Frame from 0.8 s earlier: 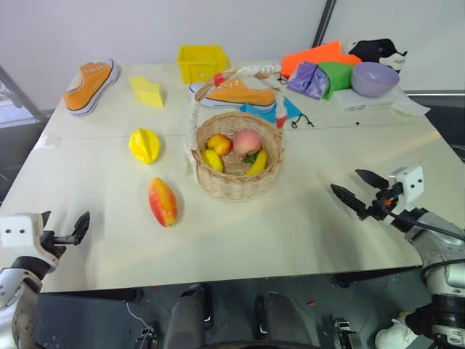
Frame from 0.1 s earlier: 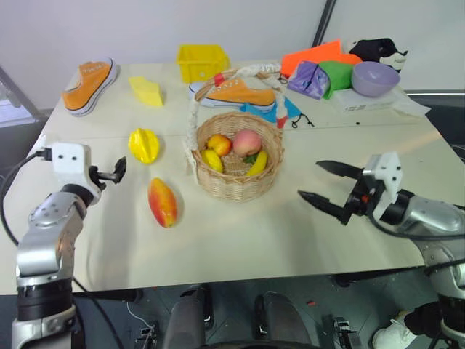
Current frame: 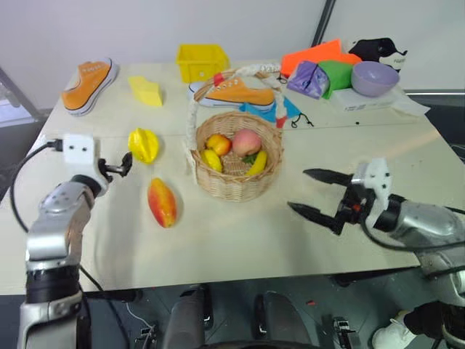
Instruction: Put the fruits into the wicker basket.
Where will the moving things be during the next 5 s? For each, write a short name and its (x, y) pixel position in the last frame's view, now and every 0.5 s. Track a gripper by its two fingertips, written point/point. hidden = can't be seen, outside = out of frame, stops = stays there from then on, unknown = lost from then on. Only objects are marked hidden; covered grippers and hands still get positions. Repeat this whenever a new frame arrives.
yellow starfruit: (145, 145) (150, 143) (132, 137) (167, 149) (220, 155) (243, 158) stops
red-orange mango: (163, 202) (163, 202) (163, 202) (163, 202) (163, 202) (163, 202) (166, 200) (164, 198) (165, 199) (171, 200) (175, 201)
left gripper: (97, 151)/(131, 152) (132, 141)/(160, 141) (116, 135)/(129, 137) (145, 142)/(157, 149) (209, 128)/(221, 142) (171, 141)/(196, 156) (138, 170)/(170, 180) (148, 182)/(169, 187) (143, 180)/(167, 182) (139, 181)/(171, 184) (150, 186)/(181, 188)
right gripper: (287, 203)/(302, 172) (263, 222)/(275, 185) (264, 220)/(277, 182) (275, 204)/(288, 171) (282, 201)/(299, 169) (279, 195)/(295, 161) (267, 197)/(279, 159) (261, 200)/(272, 162) stops

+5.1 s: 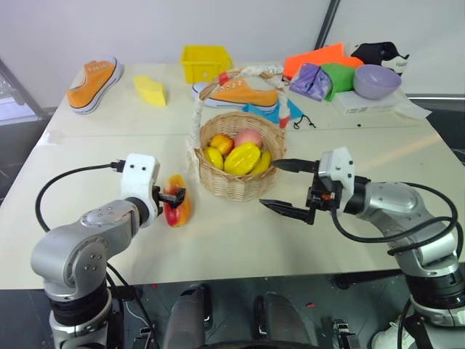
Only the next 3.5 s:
yellow starfruit: (244, 158) (244, 158) (244, 158) (244, 158) (244, 158) (244, 157) (255, 146) (350, 141)
red-orange mango: (176, 201) (174, 200) (143, 191) (167, 174) (229, 156) (243, 164) (250, 153) (338, 139)
wicker basket: (239, 149) (239, 149) (239, 149) (239, 149) (239, 149) (239, 149) (251, 136) (351, 129)
pink peach: (248, 142) (248, 142) (248, 142) (248, 142) (248, 142) (248, 142) (261, 133) (365, 135)
small yellow banana: (260, 163) (260, 163) (260, 163) (260, 163) (260, 163) (262, 163) (272, 156) hidden
round orange-red fruit: (221, 144) (221, 144) (221, 144) (221, 144) (221, 144) (221, 144) (233, 133) (337, 125)
yellow lemon: (214, 159) (214, 159) (214, 159) (214, 159) (214, 159) (214, 159) (224, 144) (323, 130)
left gripper: (152, 187)/(184, 189) (155, 188)/(185, 189) (131, 179)/(154, 181) (157, 154)/(181, 165) (221, 134)/(249, 145) (204, 139)/(228, 160) (201, 138)/(225, 163) (221, 138)/(246, 164)
right gripper: (259, 200)/(270, 163) (258, 198)/(269, 161) (257, 196)/(269, 158) (261, 194)/(274, 157) (278, 189)/(295, 155) (277, 136)/(303, 116) (293, 113)/(307, 108) (401, 120)/(410, 118)

